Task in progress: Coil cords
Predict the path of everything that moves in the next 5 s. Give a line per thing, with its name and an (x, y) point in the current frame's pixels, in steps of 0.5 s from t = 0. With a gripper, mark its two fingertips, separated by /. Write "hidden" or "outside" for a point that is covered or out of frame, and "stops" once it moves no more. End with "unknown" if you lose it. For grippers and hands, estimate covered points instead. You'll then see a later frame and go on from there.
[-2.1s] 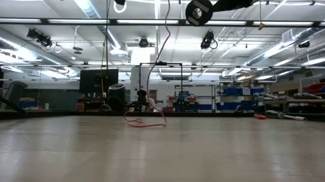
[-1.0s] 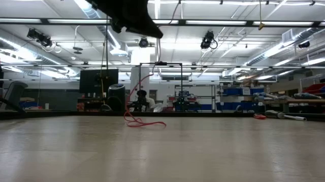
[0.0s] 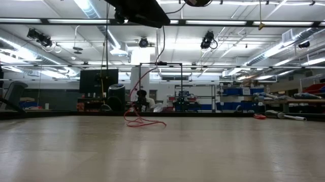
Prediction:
red cord: (148, 91) (147, 100) (156, 98) (163, 96) (160, 98) (154, 97) (146, 92) (151, 94) (153, 94) (147, 91) (142, 89)
black spool: (198, 0) (197, 1) hidden hidden hidden (193, 0) (202, 6) (209, 12) (206, 7) hidden (209, 18)
robot's left gripper: (162, 26)/(169, 23) (163, 29)/(170, 24) (177, 18)/(185, 6) (187, 43)/(196, 35) (189, 43)/(193, 40) (177, 38)/(177, 38) (157, 9)/(157, 9) (171, 0)/(171, 0) (167, 59)/(167, 59) (140, 67)/(140, 67) (134, 33)/(134, 33)
robot's right gripper: outside outside outside outside outside outside (215, 5)/(215, 5) (223, 7)/(223, 7) outside outside (224, 9)/(224, 9)

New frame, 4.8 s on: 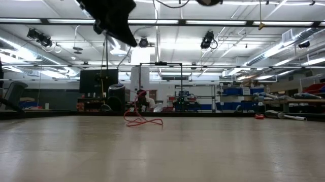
red cord: (142, 88) (142, 91) (155, 85) (152, 85) (148, 84) (148, 85) (150, 87) (153, 88) (152, 92) (150, 96) (152, 99)
black spool: (208, 0) (209, 45) (210, 32) hidden hidden hidden hidden (220, 32) (218, 25) (215, 18) (212, 11)
robot's left gripper: (136, 46)/(136, 46) (140, 12)/(140, 12) (161, 19)/(161, 19) (152, 55)/(152, 55) (142, 64)/(142, 64) (140, 28)/(140, 28) outside (162, 9)/(162, 9) (146, 50)/(146, 50) (146, 62)/(146, 62) (147, 61)/(152, 61)
robot's right gripper: outside (221, 39)/(221, 39) (221, 28)/(221, 28) outside outside (240, 16)/(240, 16) (231, 47)/(231, 47) (231, 27)/(231, 27) outside (228, 1)/(228, 1) (227, 9)/(227, 9)

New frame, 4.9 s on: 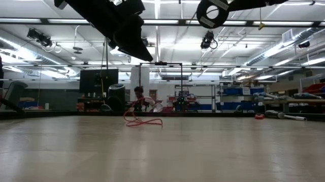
red cord: (149, 99) (163, 100) (163, 100) (162, 99) (163, 97) (164, 98) (165, 104) (165, 104) (162, 101) stops
black spool: (213, 13) (207, 4) (200, 1) (200, 5) (206, 12) (209, 17) hidden hidden hidden (200, 10) (201, 2)
robot's left gripper: (147, 60)/(152, 61) (165, 41)/(172, 31) (176, 41)/(183, 36) (177, 42)/(177, 41) (178, 29)/(178, 29) (185, 13)/(185, 13) (173, 45)/(173, 45) (155, 46)/(156, 47) (148, 27)/(155, 25) (163, 16)/(169, 8) (164, 45)/(171, 42)
robot's right gripper: (225, 9)/(225, 9) outside outside outside (215, 7)/(215, 7) (222, 10)/(222, 10) outside outside (217, 12)/(217, 12) (212, 12)/(212, 12) outside

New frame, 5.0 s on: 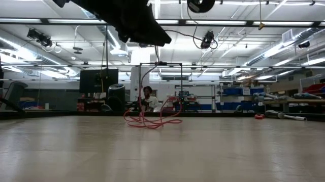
red cord: (161, 99) (160, 102) (160, 104) (166, 106) (164, 107) (162, 107) (161, 107) (158, 108) (160, 108) (158, 109) (153, 110)
robot's left gripper: (164, 45)/(171, 42) (154, 61)/(159, 62) (148, 58)/(152, 62) (171, 29)/(178, 25) (181, 12)/(189, 2) (176, 15)/(185, 7) (179, 14)/(180, 14) (171, 4)/(171, 4) (189, 3)/(189, 3) (177, 57)/(177, 57) (143, 31)/(143, 31)
robot's right gripper: outside outside outside outside outside outside outside outside (219, 9)/(219, 9) outside outside

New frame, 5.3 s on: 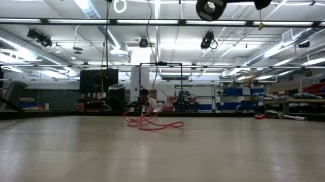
red cord: (152, 110) (152, 110) (152, 110) (152, 111) (155, 110) (159, 109) (164, 108) (155, 109) (149, 110) (146, 108) (142, 105)
robot's left gripper: outside (180, 4)/(180, 3) (173, 66)/(173, 66) (149, 37)/(149, 37) outside (182, 26)/(182, 26) (187, 59)/(187, 59) (151, 69)/(151, 70) (130, 18)/(130, 18) (134, 22)/(134, 22) (125, 56)/(125, 56)
robot's right gripper: outside (229, 11)/(229, 11) outside outside (217, 16)/(217, 16) (218, 5)/(218, 5) outside outside outside outside outside

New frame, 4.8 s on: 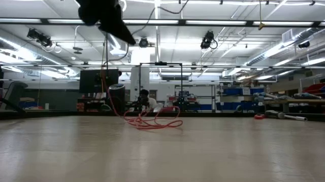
red cord: (144, 105) (141, 105) (146, 104) (149, 103) (153, 103) (154, 104) (155, 105) (157, 106) (159, 104) (157, 105) (155, 107)
black spool: hidden hidden (211, 3) (211, 18) (214, 29) (213, 28) (212, 23) (204, 8) hidden hidden hidden
robot's left gripper: (135, 43)/(135, 44) (117, 55)/(117, 56) (114, 26)/(114, 26) outside outside outside outside outside (152, 41)/(152, 40) (152, 44)/(153, 44) outside
robot's right gripper: outside outside outside (222, 15)/(222, 15) (224, 24)/(224, 24) (231, 24)/(231, 24) (227, 21)/(227, 21) (214, 0)/(214, 0) outside outside outside

